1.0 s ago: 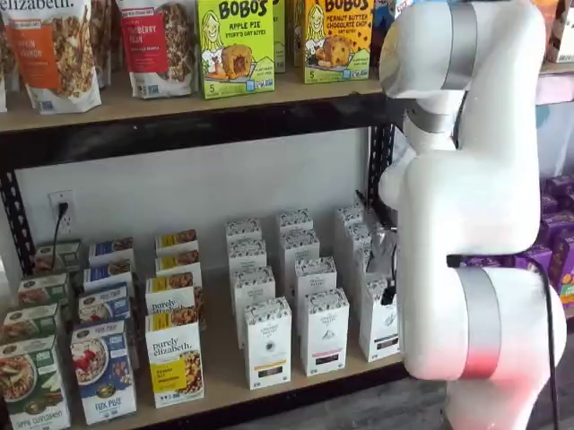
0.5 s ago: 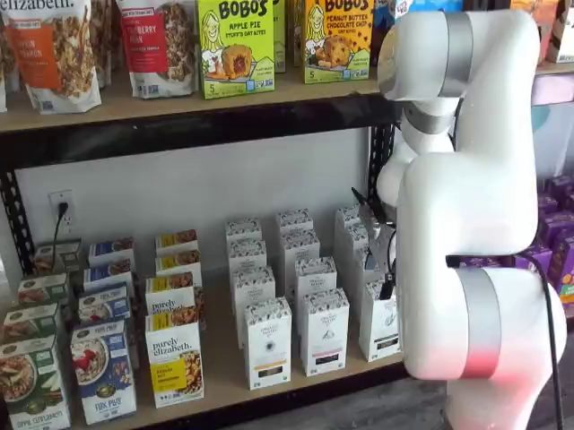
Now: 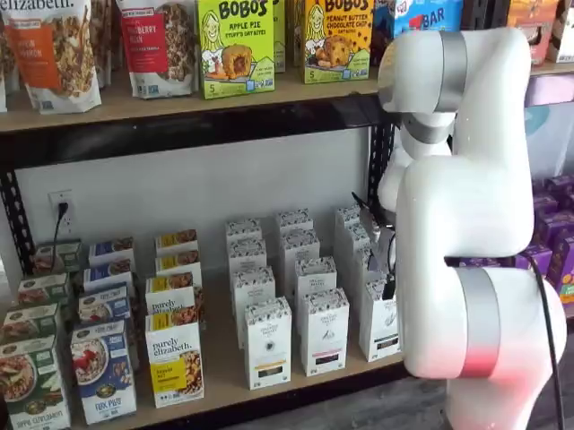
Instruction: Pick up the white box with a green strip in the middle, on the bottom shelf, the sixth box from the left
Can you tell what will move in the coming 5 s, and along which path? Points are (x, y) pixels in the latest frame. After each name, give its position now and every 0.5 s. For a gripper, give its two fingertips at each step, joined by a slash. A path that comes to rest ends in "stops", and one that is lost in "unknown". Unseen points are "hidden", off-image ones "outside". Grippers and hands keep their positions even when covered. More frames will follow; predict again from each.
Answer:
white box with green strip: (381, 320) (381, 320) (381, 320) (381, 320) (381, 320) (381, 320) (382, 319) (384, 326) (385, 337) (387, 333) (389, 329)
black two-finger gripper: (387, 298)/(382, 280) (386, 302)/(380, 282) (385, 306)/(378, 286) (386, 312)/(378, 291) (385, 314)/(378, 294) (383, 313)/(378, 298) (384, 311)/(379, 297) (385, 319)/(381, 304) (387, 329)/(383, 313) (390, 324)/(385, 309) (393, 319)/(387, 304)

